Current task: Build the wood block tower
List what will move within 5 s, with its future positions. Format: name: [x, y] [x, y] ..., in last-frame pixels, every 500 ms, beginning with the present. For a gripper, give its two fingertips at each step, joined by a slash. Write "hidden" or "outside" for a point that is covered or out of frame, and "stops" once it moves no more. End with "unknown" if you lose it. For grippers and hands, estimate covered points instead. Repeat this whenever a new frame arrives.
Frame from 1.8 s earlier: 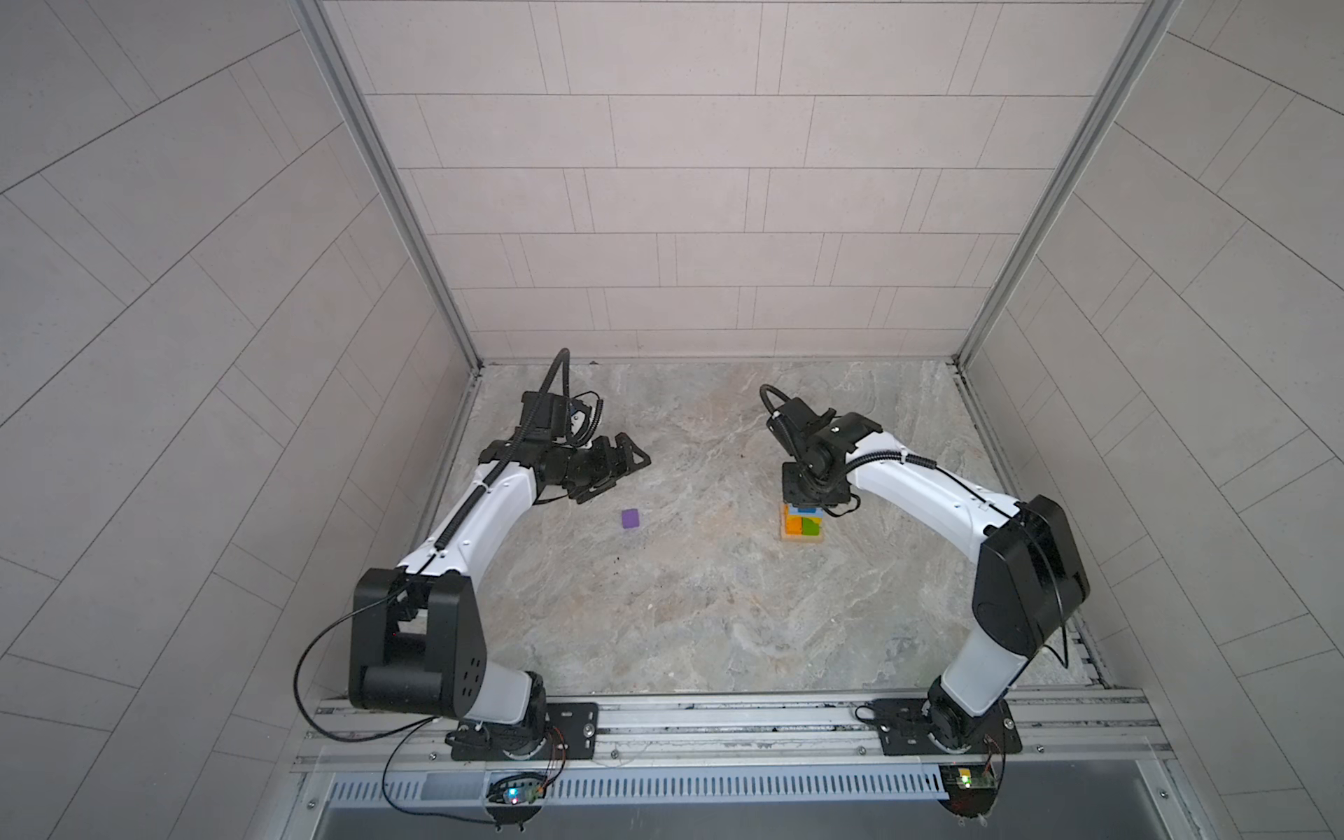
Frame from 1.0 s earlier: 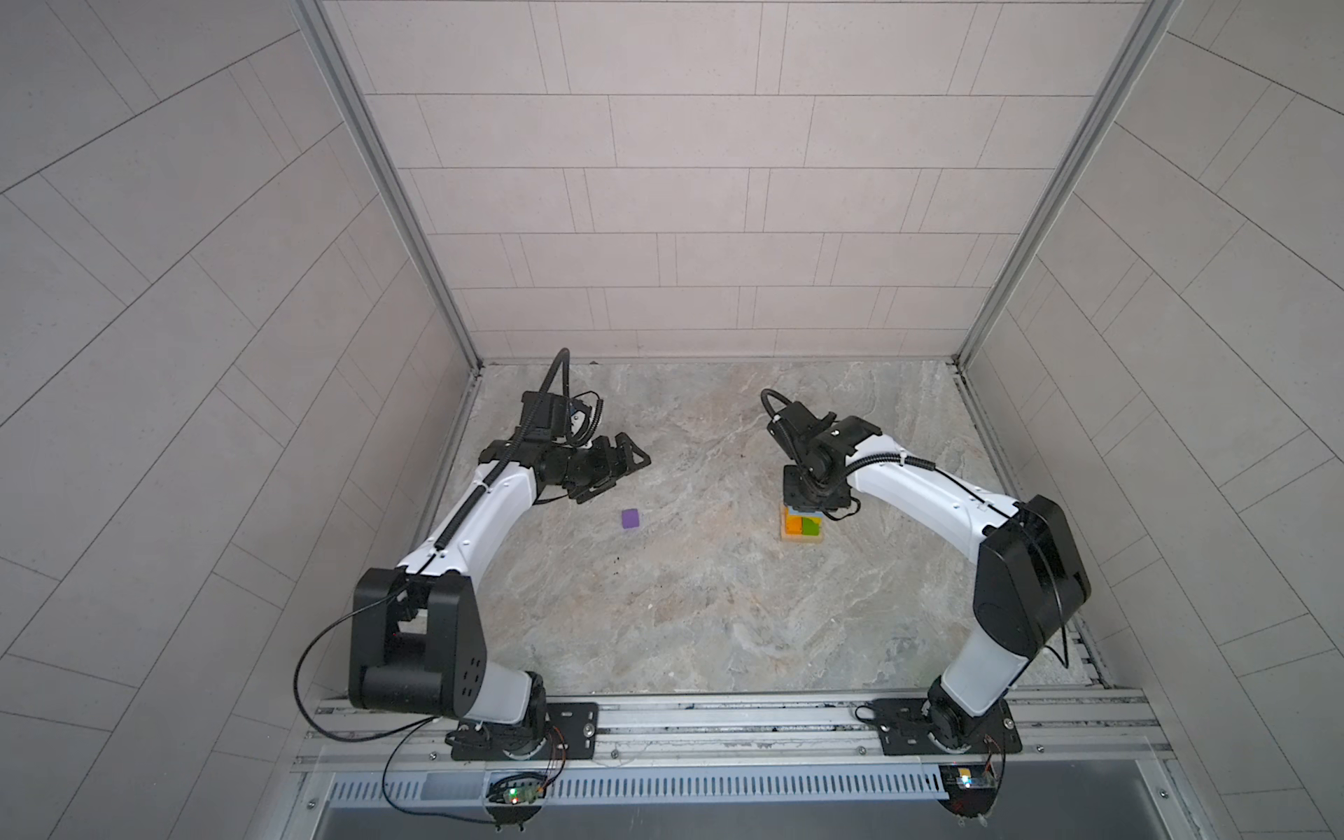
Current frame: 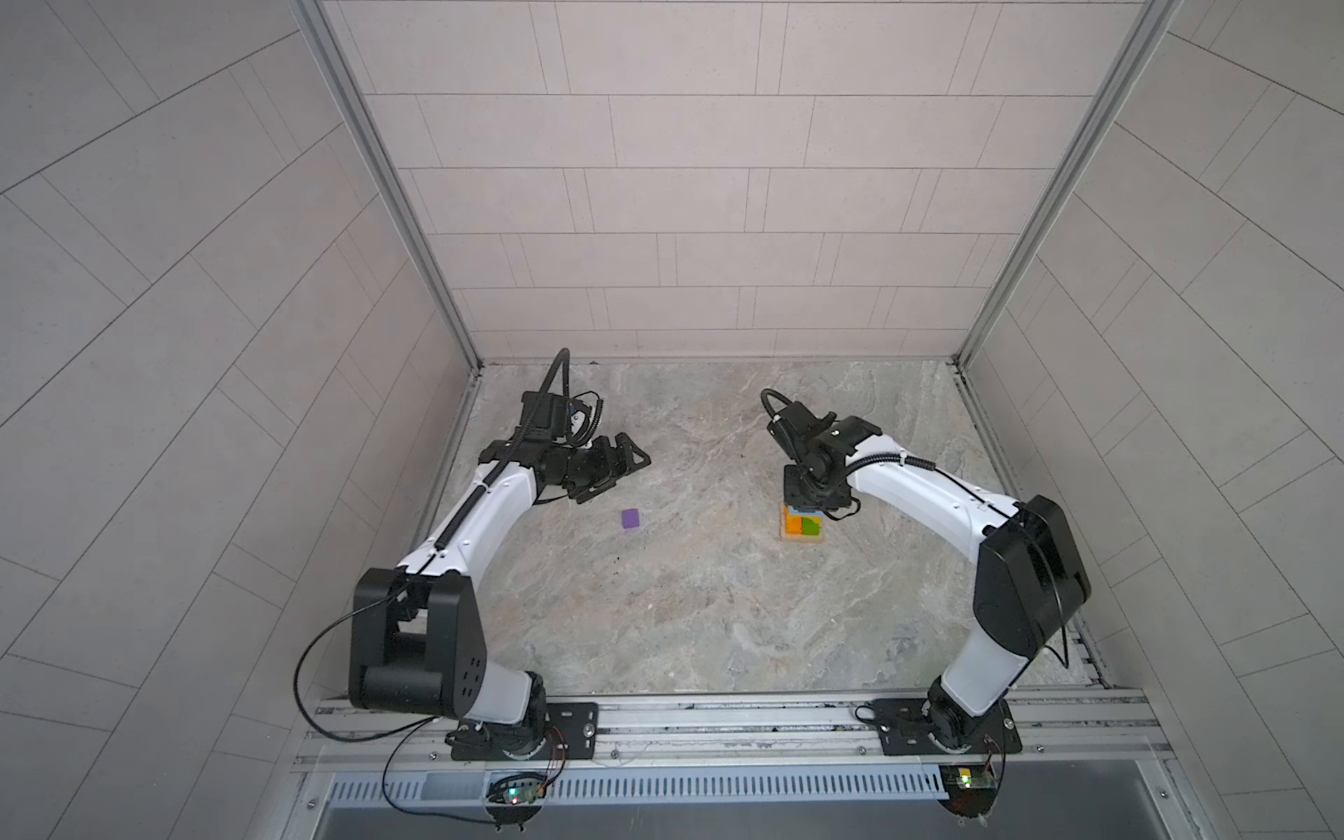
left gripper: [649, 462]/[624, 435] [649, 462]/[624, 435] [649, 462]/[624, 435] [649, 462]/[624, 435] [649, 462]/[624, 435] [649, 462]/[624, 435] [649, 465]/[625, 437] [647, 481]/[632, 450] [647, 504]/[641, 472] [639, 513]/[635, 486] [638, 527]/[633, 506]
right gripper: [796, 500]/[817, 500] [796, 500]/[817, 500] [796, 500]/[817, 500] [796, 500]/[817, 500] [792, 500]/[820, 500] [785, 487]/[809, 477] [760, 475]/[770, 449] [726, 487]/[722, 457] [718, 490]/[709, 459] [744, 493]/[731, 464] [759, 497]/[745, 467]

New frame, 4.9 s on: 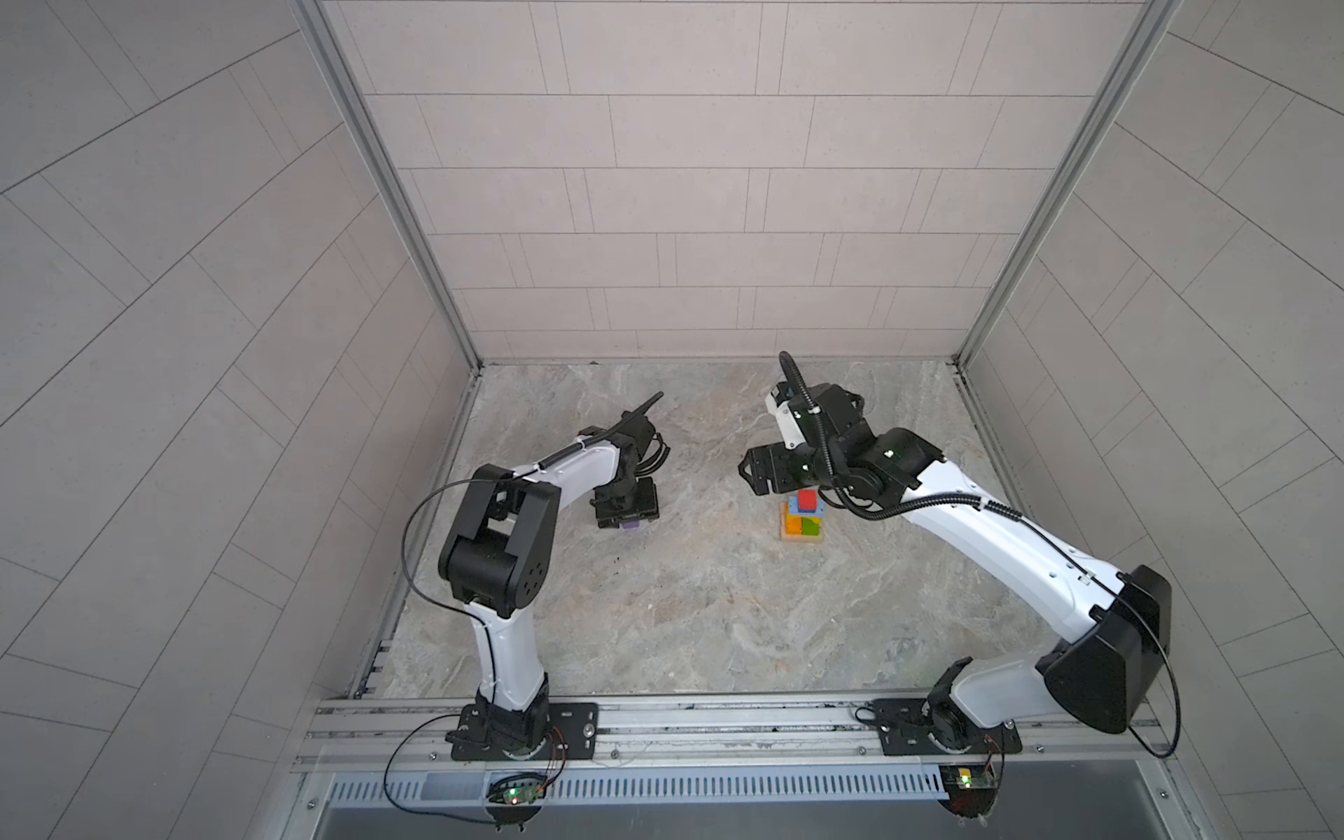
purple cube: [630, 519] hidden hidden hidden hidden [710, 559] [710, 559] hidden hidden hidden hidden
left gripper: [634, 525]/[628, 504] [655, 533]/[652, 514] [675, 542]/[675, 524] [695, 550]/[699, 533] [707, 563]/[714, 545] [699, 556]/[706, 530] [666, 520]/[666, 485] [634, 519]/[626, 483] [622, 529]/[613, 493] stops
right gripper: [754, 493]/[739, 464] [781, 510]/[767, 481] [809, 527]/[795, 498] [836, 544]/[823, 514] [846, 590]/[831, 560] [817, 612]/[800, 581] [768, 598]/[747, 570] [725, 593]/[702, 565] [714, 587]/[689, 563] [715, 581]/[693, 560] [717, 570]/[700, 555]

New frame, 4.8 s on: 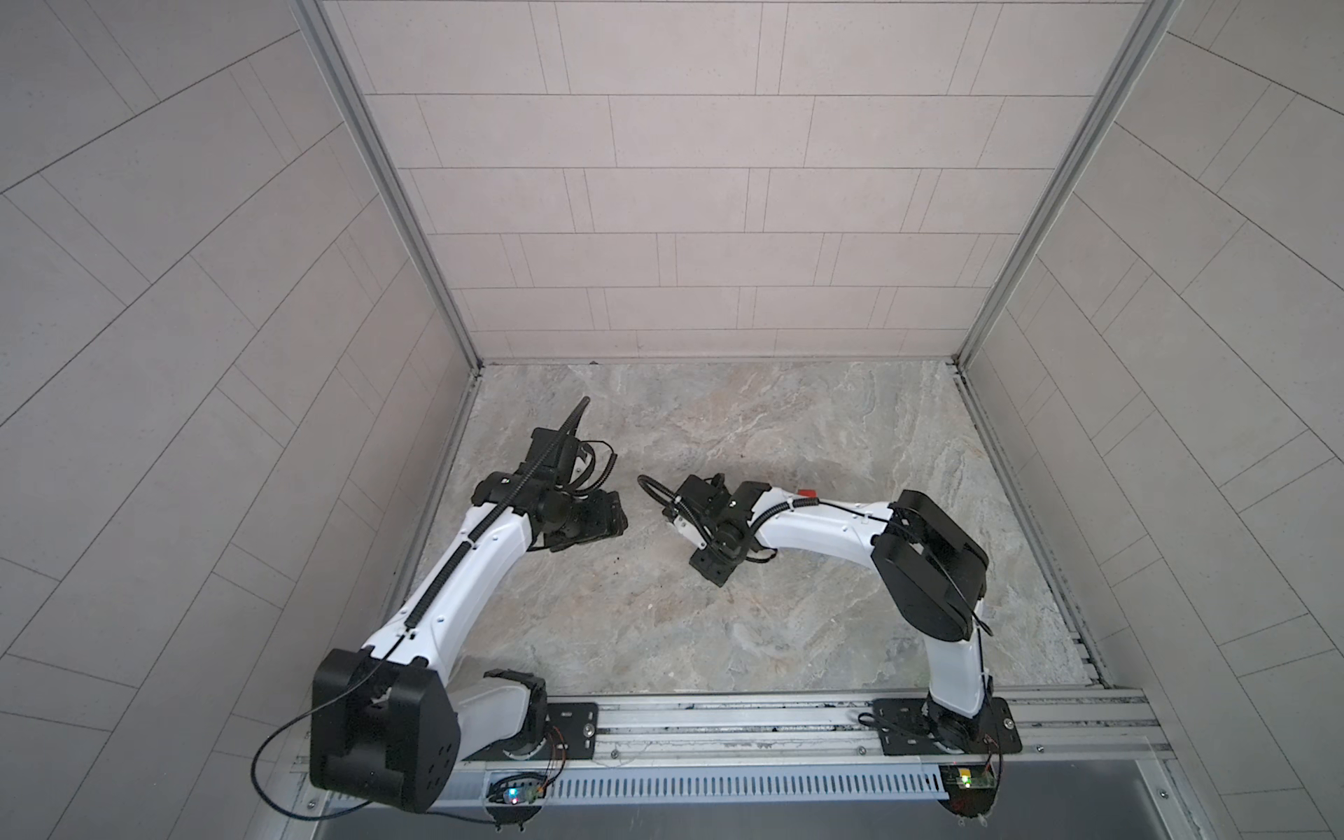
right gripper: [718, 571]/[701, 556] [715, 567]/[699, 552] [712, 564]/[696, 547] [729, 526]/[715, 512] [759, 516]/[761, 507] [790, 506]/[808, 503] [796, 502]/[817, 500] stops

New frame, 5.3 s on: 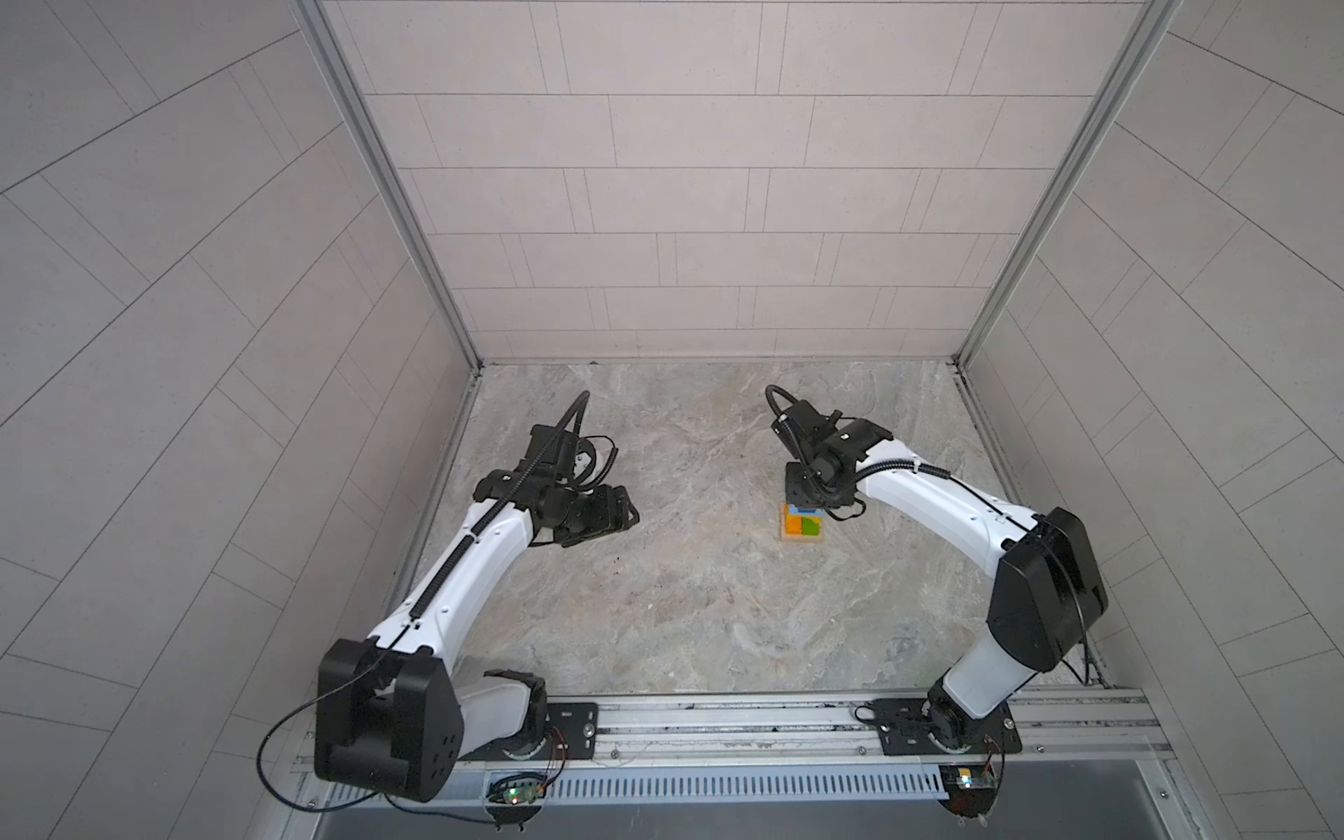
left gripper: [641, 523]/[626, 489] [641, 523]/[626, 489] [641, 523]/[626, 489] [641, 522]/[626, 488] [639, 516]/[626, 483] [631, 507]/[615, 477] [618, 496]/[596, 475] [605, 486]/[576, 472] [587, 484]/[555, 476] stops
right gripper: [796, 496]/[817, 496] [796, 496]/[817, 496] [794, 497]/[818, 497] [793, 495]/[819, 493] [800, 492]/[819, 477] [823, 496]/[835, 471] [854, 505]/[864, 479] [884, 514]/[893, 487] [891, 510]/[901, 482] [867, 507]/[873, 476] [863, 500]/[869, 468]

